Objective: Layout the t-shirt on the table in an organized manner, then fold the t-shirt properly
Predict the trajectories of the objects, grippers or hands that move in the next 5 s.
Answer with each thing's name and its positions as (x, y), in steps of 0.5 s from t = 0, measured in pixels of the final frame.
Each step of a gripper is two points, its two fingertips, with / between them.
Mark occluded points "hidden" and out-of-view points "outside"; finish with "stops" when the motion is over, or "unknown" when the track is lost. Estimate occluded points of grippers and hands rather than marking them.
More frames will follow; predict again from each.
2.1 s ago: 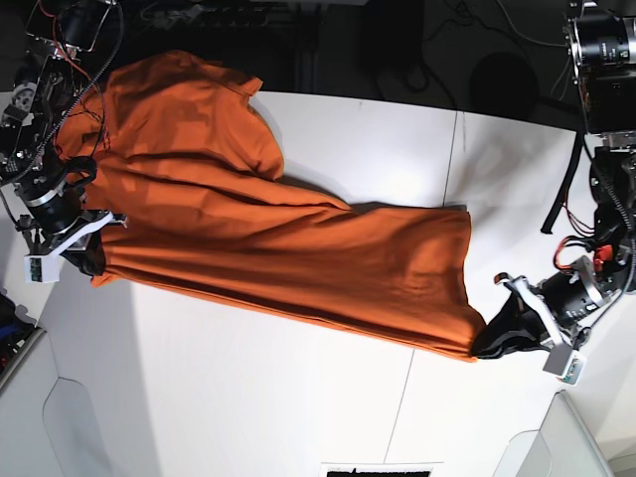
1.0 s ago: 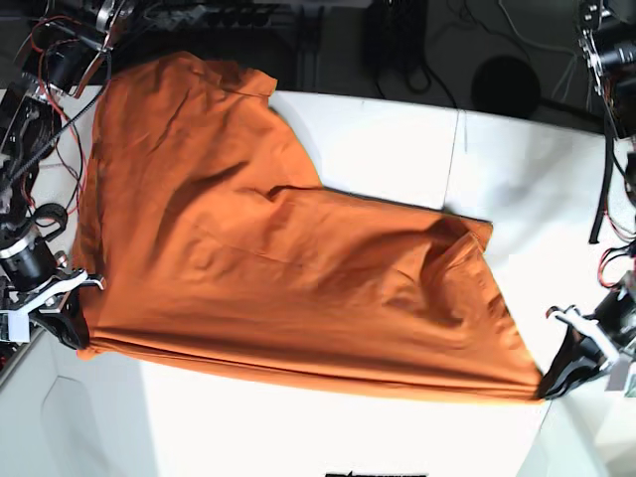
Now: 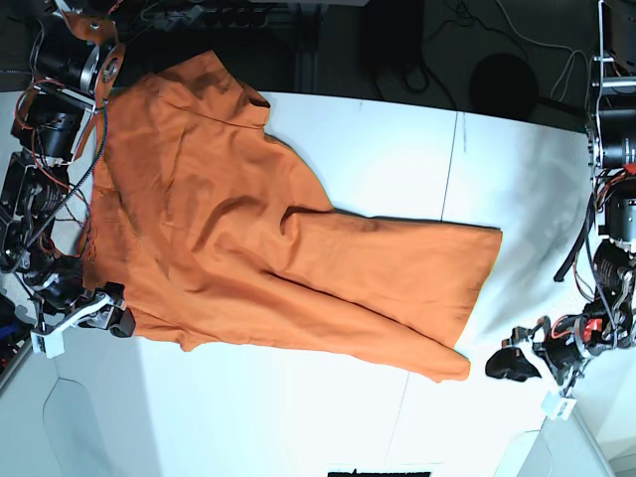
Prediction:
orange t-shirt: (248, 231) (248, 231) (246, 227) (255, 222) (263, 218) (266, 217) (268, 216) (267, 220) (261, 230) (255, 232) (253, 231)
robot's left gripper: (500, 392)/(479, 386) (472, 293)/(465, 290) (473, 232)/(467, 229) (485, 189)/(478, 183) (535, 193)/(520, 183) (519, 168)/(501, 158) (470, 155)/(467, 153) (520, 204)/(519, 203) (516, 204)/(514, 203) (513, 240)/(498, 230) (509, 252)/(494, 243)
robot's right gripper: (123, 343)/(93, 333) (119, 256)/(119, 256) (103, 209)/(102, 209) (76, 223)/(76, 223) (75, 175)/(63, 174) (99, 154)/(79, 153) (128, 149)/(110, 150) (81, 193)/(80, 193) (77, 214)/(76, 214) (61, 225)/(60, 225) (60, 231)/(40, 226)

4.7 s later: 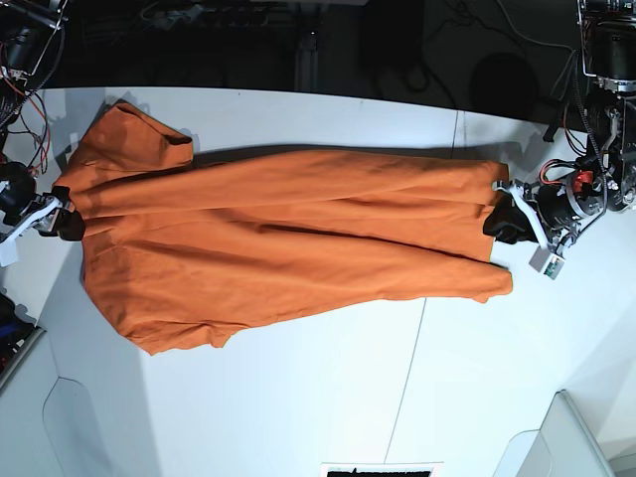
orange t-shirt: (253, 232) (253, 231) (253, 231) (255, 229) (252, 231) (237, 217) (237, 217) (237, 217) (209, 219) (198, 220) (201, 221)
robot's left gripper: (497, 246)/(481, 237) (510, 239)/(496, 230) (446, 255)/(432, 242) (436, 255)/(422, 244) (453, 287)/(438, 277) (475, 261)/(462, 248) (501, 172)/(483, 161) (453, 157)/(450, 155) (428, 227)/(427, 225) (326, 279)/(322, 275) (320, 313)/(301, 297)
robot's right gripper: (72, 244)/(53, 238) (63, 174)/(43, 172) (98, 174)/(84, 171) (103, 150)/(103, 150) (68, 141)/(68, 141) stops

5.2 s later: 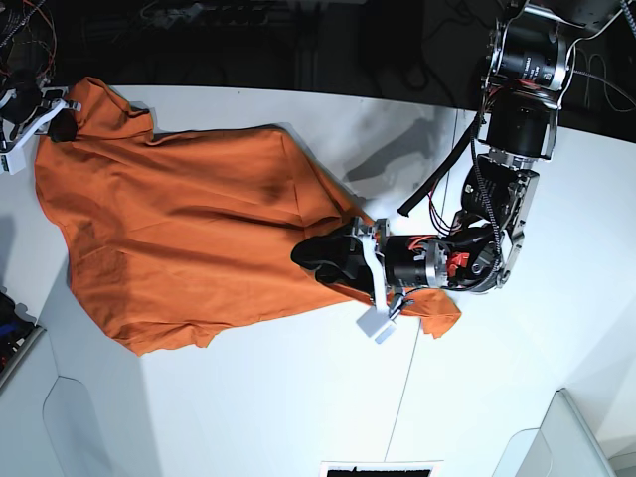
orange t-shirt: (202, 222) (191, 227) (187, 228) (176, 207) (174, 202) stops
robot's left gripper: (314, 278)/(296, 261) (219, 278)/(202, 253) (200, 221)/(186, 195) (132, 158)/(123, 130) (179, 204)/(168, 173) (213, 197)/(202, 164) (205, 158)/(194, 126) (128, 108)/(125, 71) (132, 190)/(119, 154) (158, 219)/(140, 187) (130, 188)/(117, 154)

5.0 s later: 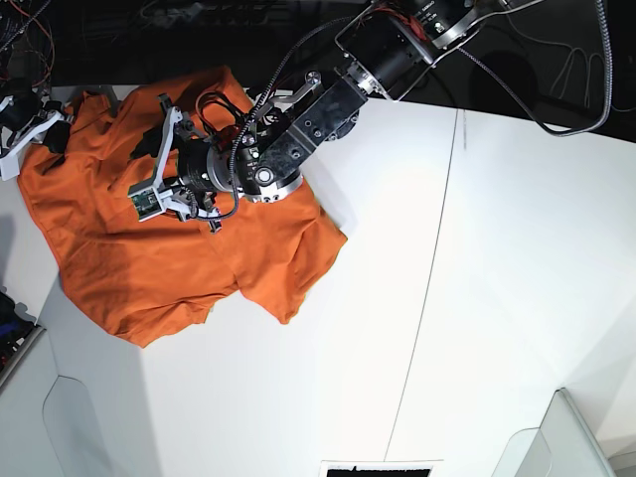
orange t-shirt: (174, 202) (174, 202) (174, 202) (173, 207) (178, 213) (187, 213) (197, 214) (203, 217) (202, 217) (201, 215) (202, 208)
robot's left gripper: (130, 188)/(117, 154) (122, 166)/(112, 130) (137, 156)/(132, 135) (147, 165)/(147, 162) (260, 209)/(259, 207) (345, 156)/(343, 154) (387, 175)/(370, 160) (421, 206)/(401, 190) (399, 221)/(378, 207) (366, 193)/(365, 192) (435, 166)/(434, 165)
robot's right gripper: (66, 153)/(65, 153) (66, 153)/(65, 153) (66, 153)/(65, 153) (66, 153)/(65, 153) (63, 156)/(63, 156) (62, 160)/(61, 160) (46, 203)/(38, 201) (44, 223)/(29, 219) (56, 244)/(42, 238) (98, 230)/(85, 230) (75, 220)/(75, 220)

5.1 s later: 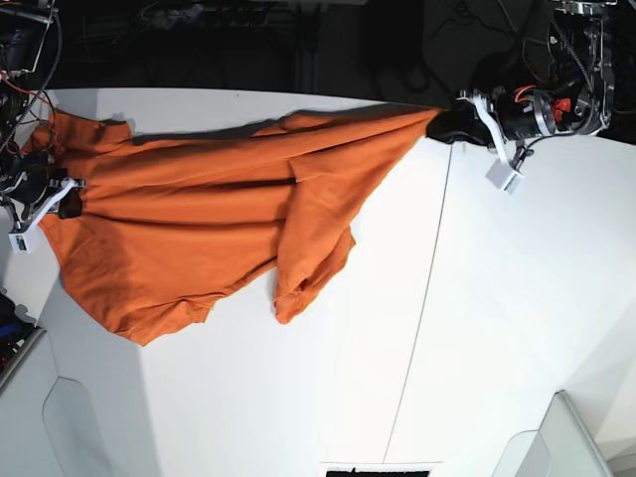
orange t-shirt: (202, 207) (206, 203) (207, 203) (209, 203) (213, 204) (222, 206) (223, 206) (231, 206) (231, 208) (231, 213) (229, 214)
robot's left gripper: (427, 138)/(426, 138) (429, 151)/(414, 134) (349, 274)/(326, 241) (295, 303)/(274, 279) (292, 284)/(291, 283) (361, 298)/(360, 296) (435, 249)/(433, 247) (434, 245)/(426, 237) (443, 240)/(435, 233) (464, 216)/(457, 210) (439, 261)/(432, 253)
robot's right gripper: (74, 218)/(73, 218) (77, 217)/(76, 217) (94, 223)/(82, 221) (114, 226)/(101, 224) (114, 225)/(101, 224) (92, 220)/(89, 220) (85, 226)/(83, 225) (98, 302)/(83, 299) (129, 290)/(129, 290) (103, 290)/(103, 290) (69, 287)/(69, 287)

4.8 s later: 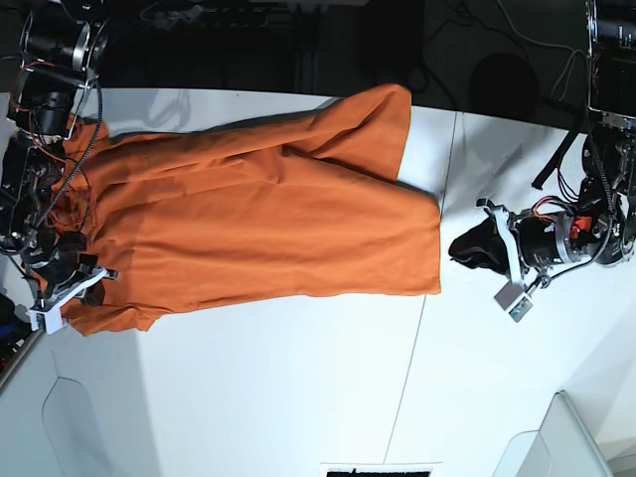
robot's left gripper: (455, 255)/(448, 248) (401, 251)/(394, 243) (389, 265)/(381, 259) (429, 311)/(421, 304) (466, 303)/(459, 298) (489, 159)/(481, 150) (446, 116)/(427, 96) (468, 143)/(447, 125) (446, 136)/(423, 117) (446, 127)/(418, 107) (422, 122)/(394, 99)
robot's right gripper: (96, 305)/(96, 305) (55, 209)/(55, 209) (62, 150)/(62, 150) (64, 142)/(64, 142) (48, 153)/(48, 153) (4, 134)/outside (10, 117)/outside (10, 125)/outside (32, 132)/(14, 125) (40, 138)/(21, 131) (48, 139)/(31, 131)

